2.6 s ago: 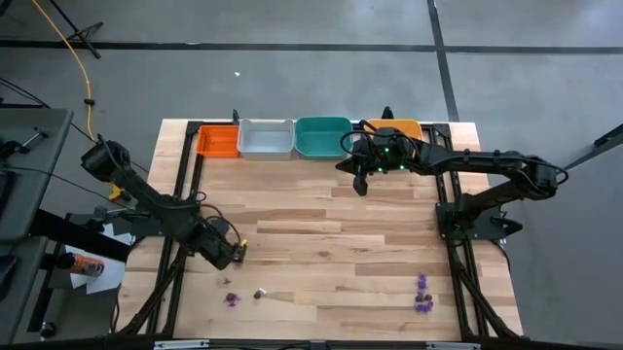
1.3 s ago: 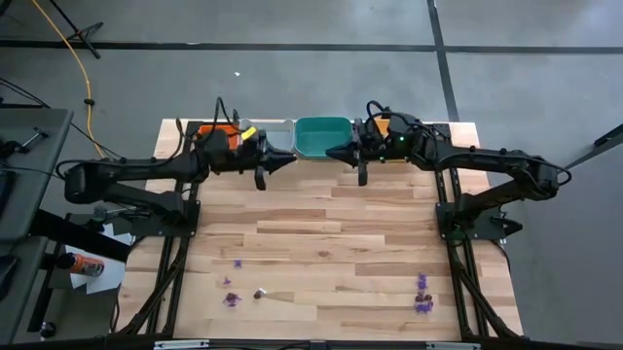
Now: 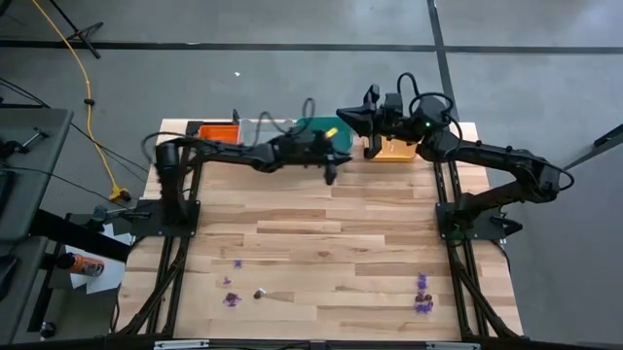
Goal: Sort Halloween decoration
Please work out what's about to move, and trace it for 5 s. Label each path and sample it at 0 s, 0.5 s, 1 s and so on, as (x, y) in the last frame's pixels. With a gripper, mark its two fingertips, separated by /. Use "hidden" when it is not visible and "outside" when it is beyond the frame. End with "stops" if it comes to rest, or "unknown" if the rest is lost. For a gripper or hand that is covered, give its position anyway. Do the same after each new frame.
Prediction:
robot's left gripper: (352, 157)/(352, 157) (379, 136)/(380, 137) (372, 129)/(373, 131) (369, 129)/(374, 137) (320, 135)/(321, 137) (298, 173)/(298, 173) (284, 172)/(284, 172) stops
robot's right gripper: (337, 112)/(337, 112) (337, 112)/(337, 112) (337, 112)/(337, 112) (337, 112)/(337, 112) (337, 112)/(337, 112) (331, 129)/(331, 129) (329, 140)/(329, 140) (328, 144)/(328, 144) (365, 229)/(365, 229) (401, 287)/(401, 287) (422, 309)/(422, 309)

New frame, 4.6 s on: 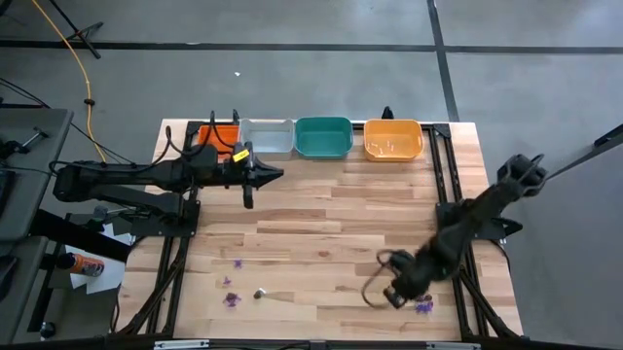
purple toy spider: (420, 308) hidden hidden hidden hidden hidden hidden (386, 268) hidden hidden hidden
purple toy spider: (425, 308) hidden hidden hidden hidden hidden (394, 296) hidden (394, 296) stops
robot's right gripper: (407, 298)/(407, 298) (422, 308)/(422, 308) (429, 303)/(429, 303) (424, 307)/(424, 307) (410, 298)/(410, 298) (394, 282)/(394, 282) (382, 266)/(382, 266) (396, 279)/(396, 279) (383, 260)/(386, 256) stops

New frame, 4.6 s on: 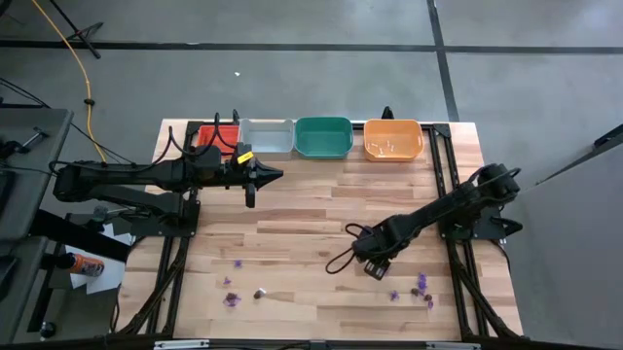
robot's right gripper: (380, 261)/(386, 252) (380, 262)/(385, 253) (382, 258)/(382, 258) (373, 236)/(373, 236) (374, 179)/(374, 179) (384, 132)/(384, 132) (381, 144)/(381, 144) (385, 146)/(385, 146) (382, 146)/(387, 146) (377, 122)/(388, 120) (365, 146)/(373, 139)

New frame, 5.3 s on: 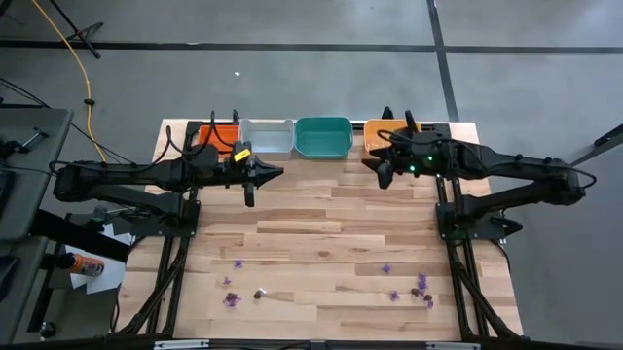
small white bone: (263, 291) (263, 291) (263, 291) hidden hidden hidden hidden hidden hidden (311, 163) (320, 158)
robot's left gripper: (283, 171)/(283, 171) (287, 178)/(287, 178) (273, 247)/(270, 255) (270, 285)/(266, 293) (267, 286)/(263, 293) (266, 288)/(262, 295) (262, 292)/(262, 293) (276, 269)/(276, 269) (286, 183)/(286, 183) (310, 164)/(310, 164) (319, 159)/(319, 159)
robot's right gripper: (363, 161)/(370, 154) (358, 172)/(364, 164) (364, 179)/(371, 170) (369, 185)/(375, 175) (370, 185)/(376, 175) (370, 185)/(376, 175) (370, 185)/(376, 175) (370, 184)/(376, 174) (354, 174)/(359, 162) (341, 176)/(345, 164) (344, 175)/(348, 162)

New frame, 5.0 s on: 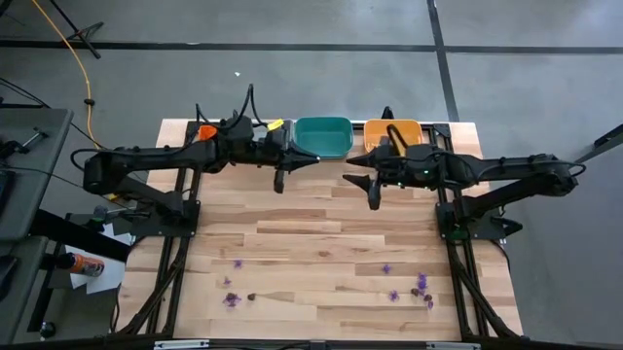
small white bone: (320, 158) (354, 169) (371, 153) (380, 134) hidden (377, 148) hidden (377, 148) stops
robot's left gripper: (319, 159)/(319, 159) (353, 168)/(353, 168) (385, 149)/(385, 149) (379, 131)/(380, 133) (376, 128)/(382, 135) (349, 137)/(351, 144) (310, 159)/(310, 164) (276, 156)/(276, 161) stops
robot's right gripper: (344, 175)/(348, 162) (374, 141)/(381, 130) (377, 136)/(385, 125) (378, 135)/(386, 125) (377, 135)/(385, 125) (377, 139)/(385, 129) (374, 149)/(382, 138) (373, 153)/(379, 142) (356, 181)/(359, 170) (408, 275)/(414, 264) (415, 293)/(420, 281)

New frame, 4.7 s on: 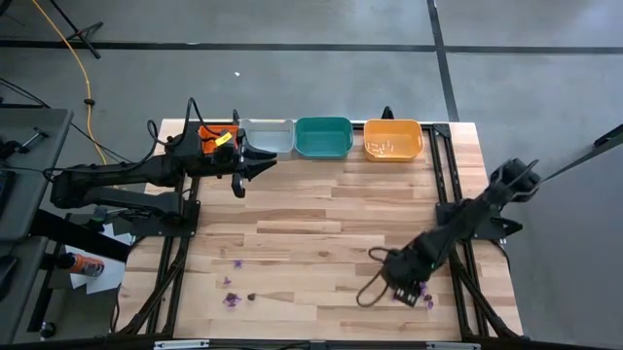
small brown skull: hidden hidden hidden hidden hidden hidden (333, 194) (324, 168) (317, 153) (316, 155) (320, 138)
robot's left gripper: (277, 156)/(277, 161) (277, 156)/(277, 161) (277, 156)/(277, 161) (277, 156)/(277, 161) (277, 157)/(277, 162) (277, 158)/(277, 162) (276, 150)/(276, 154) (277, 149)/(278, 154) (291, 160)/(291, 165) (288, 161)/(288, 162) (287, 160)/(287, 160)
robot's right gripper: (412, 291)/(417, 279) (416, 297)/(422, 285) (411, 302)/(416, 290) (410, 303)/(415, 291) (412, 299)/(414, 293) (408, 291)/(409, 286) (365, 228)/(366, 223) (318, 167)/(319, 162) (316, 158)/(317, 153) (316, 158)/(317, 153) (317, 152)/(318, 148)

